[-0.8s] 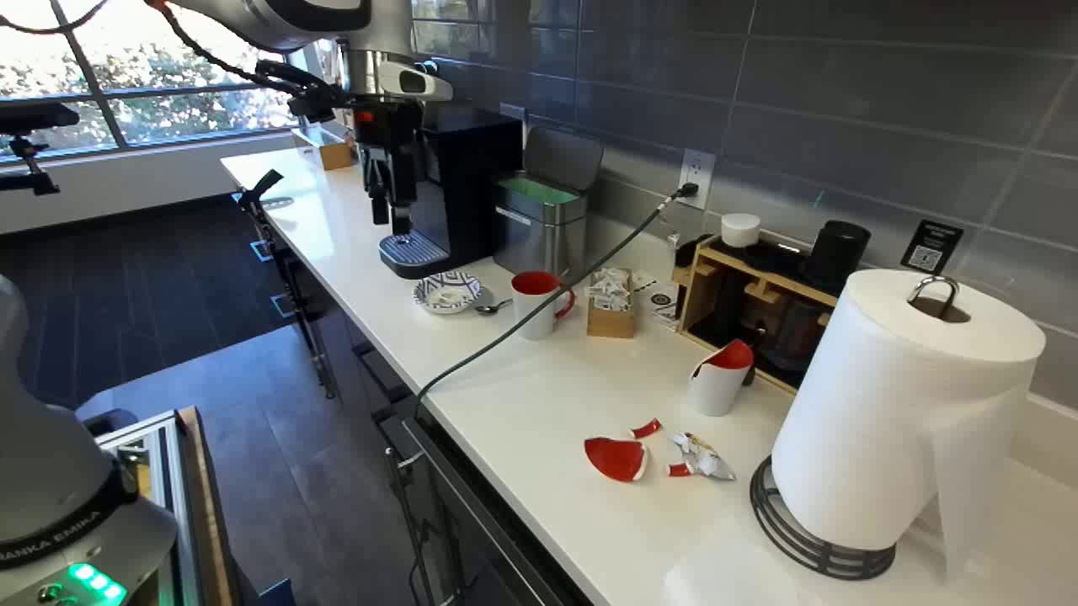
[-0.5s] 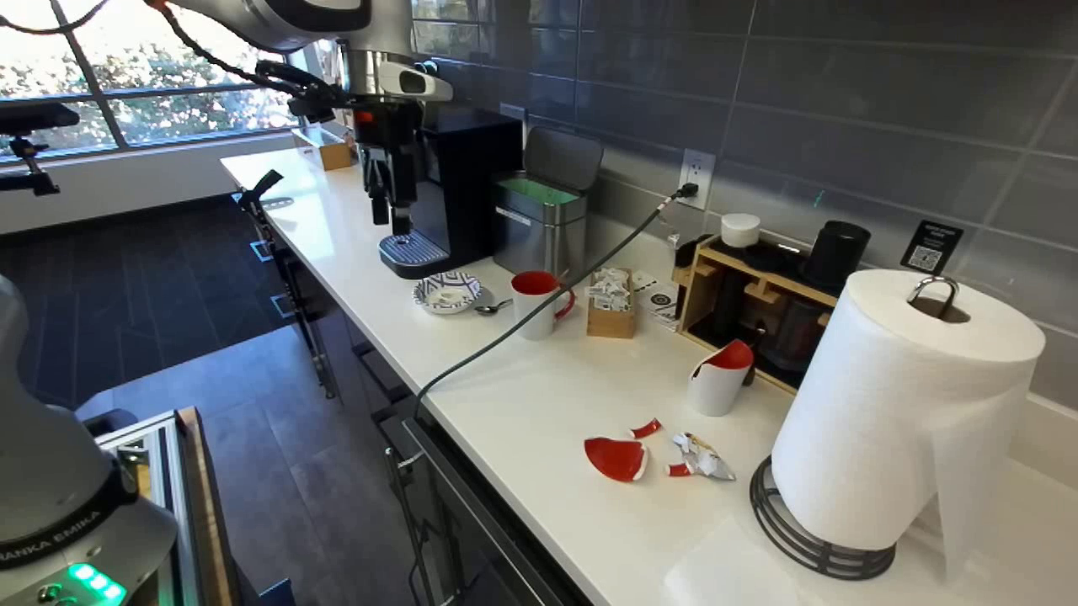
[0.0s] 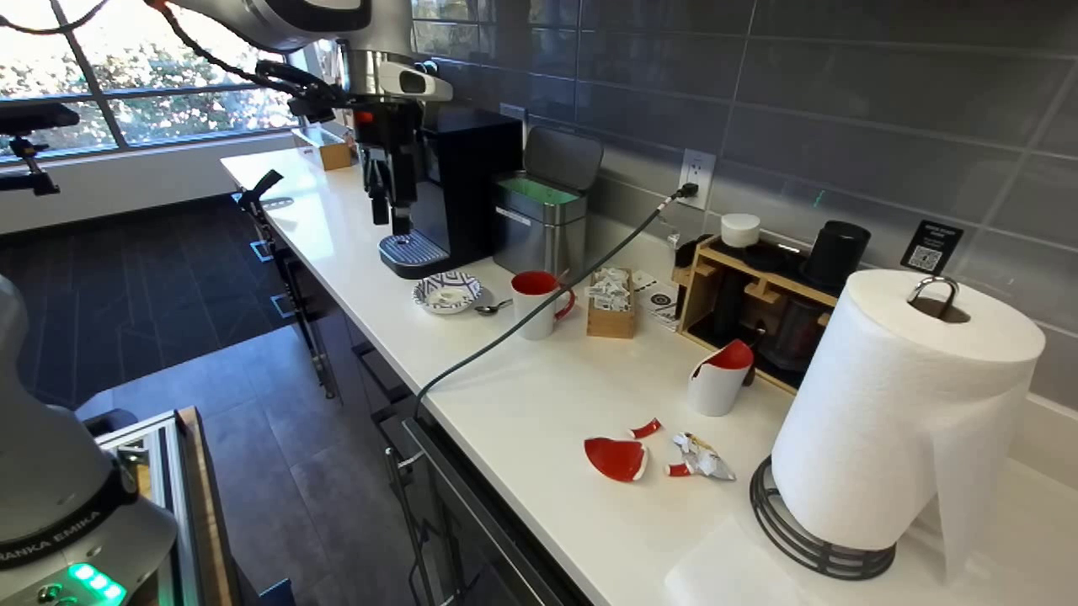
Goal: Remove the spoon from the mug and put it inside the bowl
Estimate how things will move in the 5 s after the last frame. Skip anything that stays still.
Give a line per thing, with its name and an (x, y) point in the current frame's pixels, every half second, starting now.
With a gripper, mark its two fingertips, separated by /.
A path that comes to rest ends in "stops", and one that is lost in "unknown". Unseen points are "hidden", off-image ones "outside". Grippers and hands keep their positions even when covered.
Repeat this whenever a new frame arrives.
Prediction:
gripper: (403, 235)/(384, 226) (403, 235)/(384, 226) (388, 230)/(369, 219) (391, 230)/(367, 222) (392, 232)/(368, 224) (443, 252)/(429, 235) (485, 278)/(483, 255) (495, 277)/(497, 253) (511, 281)/(520, 254) (520, 274)/(531, 247) (538, 283)/(545, 258)

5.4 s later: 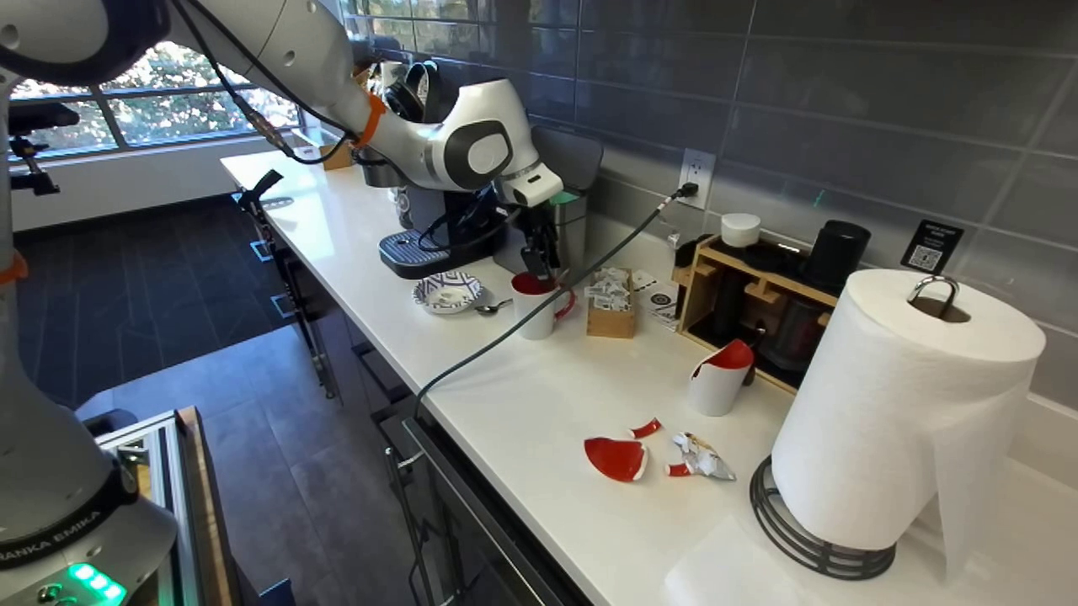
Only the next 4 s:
thin wooden stirrer spoon: (549, 296) (549, 296) (549, 284) (547, 254) (527, 229) (467, 235) (443, 274) (450, 283) (457, 291)
gripper: (550, 287)/(556, 268) (563, 285)/(564, 281) (565, 277)/(566, 276) (571, 238)/(571, 237) (548, 209)/(548, 208) (483, 219)/(483, 217) (466, 256)/(466, 254) (468, 270)/(468, 269) (468, 276)/(468, 265)

